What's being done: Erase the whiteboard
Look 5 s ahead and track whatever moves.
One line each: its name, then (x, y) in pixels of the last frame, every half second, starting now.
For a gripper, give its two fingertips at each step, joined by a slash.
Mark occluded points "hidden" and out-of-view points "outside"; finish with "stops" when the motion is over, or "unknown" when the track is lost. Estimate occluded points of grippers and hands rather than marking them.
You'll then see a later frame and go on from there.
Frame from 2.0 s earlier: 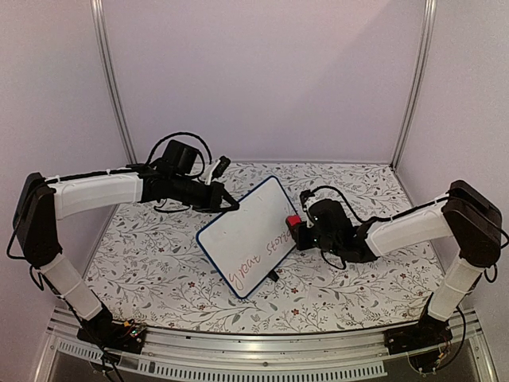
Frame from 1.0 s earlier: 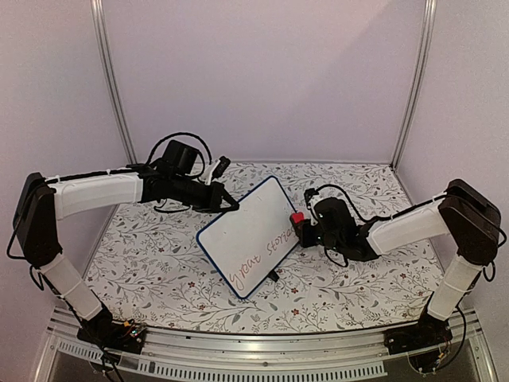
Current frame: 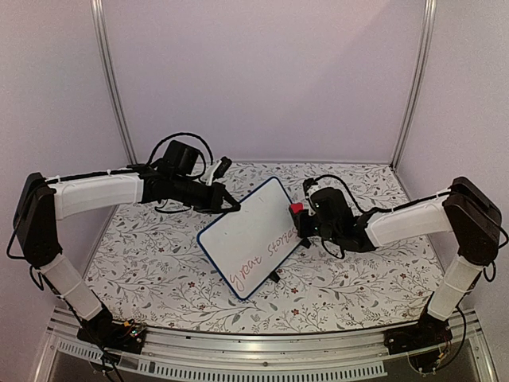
red and black eraser: (298, 216) (303, 223) (304, 225) (302, 223) (292, 207) (298, 215) (297, 217) (297, 219) (291, 210) (296, 224) (297, 227)
robot's right gripper: (295, 216)/(302, 214) (299, 223)/(306, 222) (299, 226)/(306, 225) (298, 224)/(304, 223) (287, 207)/(295, 206) (293, 217)/(300, 216) (302, 235)/(309, 234) (294, 222)/(301, 221) (286, 211)/(293, 210) (292, 227)/(299, 225) (292, 228)/(299, 227)

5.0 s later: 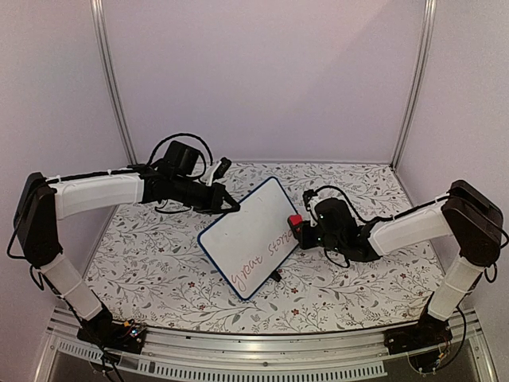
red and black eraser: (297, 228) (299, 232) (301, 222) (305, 217) (309, 219) (308, 221) (305, 226) (300, 231) stops
robot's left gripper: (238, 209)/(238, 209) (238, 208)/(239, 208) (241, 213)/(245, 213) (238, 212)/(249, 213) (230, 204)/(250, 206) (210, 208)/(231, 210) (205, 233)/(220, 235) (209, 237)/(218, 238) (218, 238)/(219, 238) (218, 235)/(219, 236) (221, 218)/(222, 218)
robot's right gripper: (293, 230)/(300, 228) (295, 233)/(301, 231) (292, 219)/(299, 218) (300, 216)/(307, 215) (306, 223)/(313, 221) (307, 223)/(314, 221) (294, 234)/(301, 232) stops

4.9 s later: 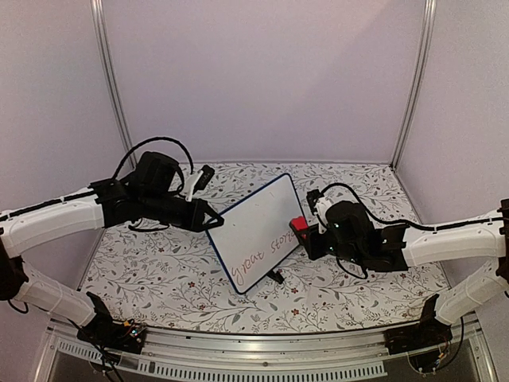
blue-framed whiteboard: (260, 231) (267, 223) stops
red and black eraser: (301, 232) (301, 232) (279, 243) (257, 256) (248, 261) (248, 263) (247, 265) (249, 271) (253, 276) (256, 276) (249, 255)
robot's left gripper: (220, 220)/(221, 220) (229, 208)/(230, 208) stops
robot's right gripper: (298, 233)/(305, 230) (296, 234)/(304, 231) (274, 246)/(281, 242) (254, 259)/(261, 254) (242, 263)/(249, 258) (242, 264)/(250, 259) (243, 266)/(251, 261) (245, 271)/(253, 266) (252, 279)/(259, 274) (255, 279)/(262, 274) (247, 253)/(255, 248)

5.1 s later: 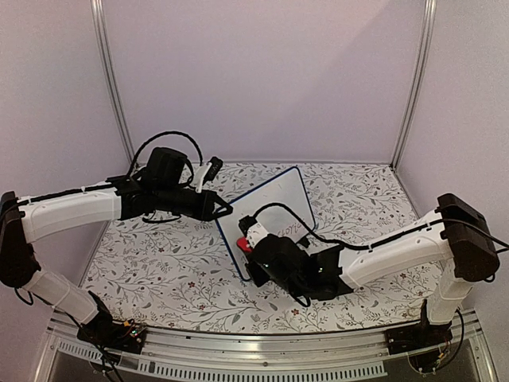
red and black eraser: (248, 252) (247, 256) (249, 262) (256, 274) (257, 274) (250, 261) (251, 260) (258, 266) (261, 266) (262, 249) (260, 251)
robot's right gripper: (246, 252)/(254, 247) (245, 256)/(252, 251) (246, 263)/(254, 258) (256, 275)/(263, 270) (258, 273)/(265, 268) (248, 256)/(256, 251) (249, 260)/(256, 255) (258, 268)/(265, 263) (259, 268)/(266, 263) (260, 249)/(267, 245) (257, 252)/(264, 248)

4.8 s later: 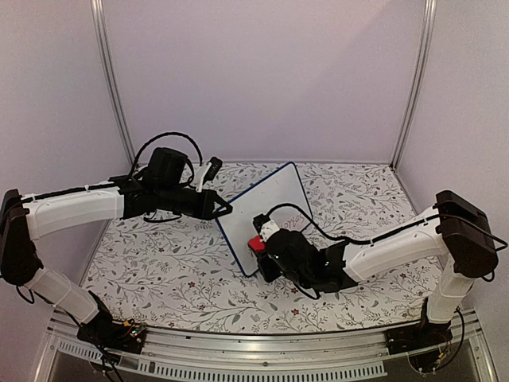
red and black eraser: (260, 251) (259, 251) (258, 251) (259, 252) (261, 254) (263, 256) (258, 245) (262, 253) (262, 252) (257, 239) (260, 254)
robot's right gripper: (257, 252)/(265, 248) (256, 253)/(264, 248) (255, 252)/(262, 247) (255, 254)/(262, 250) (261, 266)/(268, 262) (261, 259)/(268, 255) (255, 242)/(262, 238) (260, 256)/(267, 252) (260, 259)/(267, 255) (255, 239)/(263, 234) (254, 253)/(261, 249)

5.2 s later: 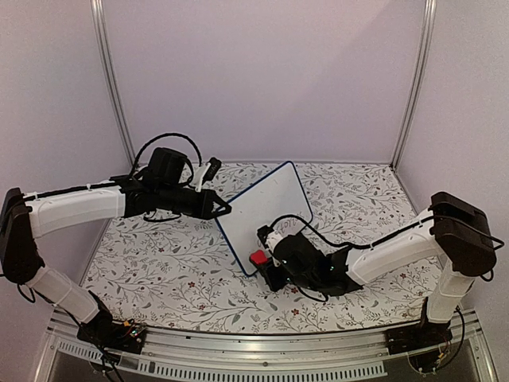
red and black eraser: (262, 265) (266, 259) (266, 239) (266, 247) (272, 262) (267, 251) (261, 249) (267, 259) (270, 250) (270, 244) (271, 249)
robot's right gripper: (259, 266)/(266, 261) (263, 260)/(270, 256) (264, 240)/(271, 236) (263, 250)/(270, 246) (269, 265)/(276, 261) (260, 241)/(267, 237) (256, 248)/(263, 244) (266, 267)/(273, 263) (268, 243)/(276, 240) (266, 244)/(273, 240) (272, 258)/(279, 254)

